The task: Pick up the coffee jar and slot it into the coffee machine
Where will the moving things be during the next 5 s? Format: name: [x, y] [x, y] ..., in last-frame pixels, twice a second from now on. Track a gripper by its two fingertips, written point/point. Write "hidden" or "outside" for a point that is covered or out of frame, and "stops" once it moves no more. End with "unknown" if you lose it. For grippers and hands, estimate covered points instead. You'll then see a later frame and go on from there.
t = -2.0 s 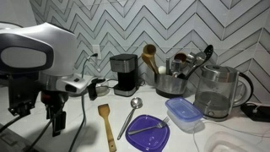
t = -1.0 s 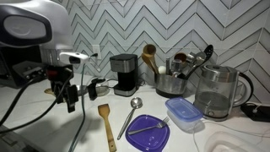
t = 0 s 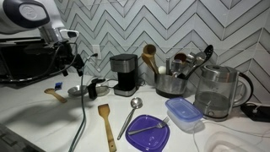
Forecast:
gripper: [81, 76]/[68, 76] [82, 76]/[68, 76] [87, 78]/[74, 78] [91, 81]/[79, 80] [92, 86]/[81, 84] [94, 87]/[83, 85] [94, 88]/[88, 87] [96, 86]/[90, 86] [96, 86]/[90, 86] stops

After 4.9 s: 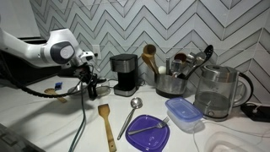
glass coffee jar with black handle: [100, 88] [102, 86] [105, 85] [108, 86] [112, 87] [115, 88] [115, 88] [117, 86] [119, 84] [122, 83] [121, 82]
gripper: [95, 87]/[92, 87] [96, 85]/[93, 85] [99, 83]/[95, 83] [101, 85]/[98, 84] [107, 86]/[104, 86] [109, 87]/[105, 86] [109, 87]/[105, 86] [110, 86]/[106, 85] [112, 83]/[109, 83] [116, 82]/[112, 81] [117, 81]/[114, 80]

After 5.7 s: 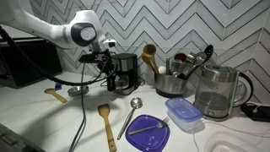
gripper: [114, 79]/[111, 79] [113, 78]/[109, 78] [107, 78]/[104, 78] [109, 78]/[106, 78] [114, 78]/[110, 78] [115, 78]/[112, 77] [116, 78]/[112, 77] [117, 74]/[110, 73] [113, 78]/[103, 76] [109, 80]/[99, 78] [110, 80]/[100, 77]

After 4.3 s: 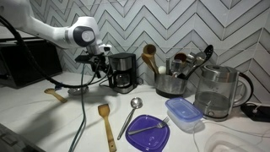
gripper: [110, 80]/[100, 78] [109, 80]/[99, 78] [111, 78]/[102, 76] [110, 79]/[100, 75] [109, 79]/[99, 76] [105, 81]/[97, 78] [103, 81]/[101, 80] [106, 81]/[106, 81] [108, 79]/[108, 79] stops

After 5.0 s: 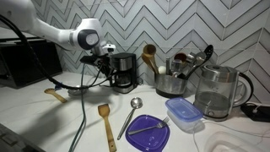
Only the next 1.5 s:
gripper: [110, 80]/[109, 80] [104, 77]/[104, 77] [97, 72]/[92, 71] [95, 61]/[84, 62]

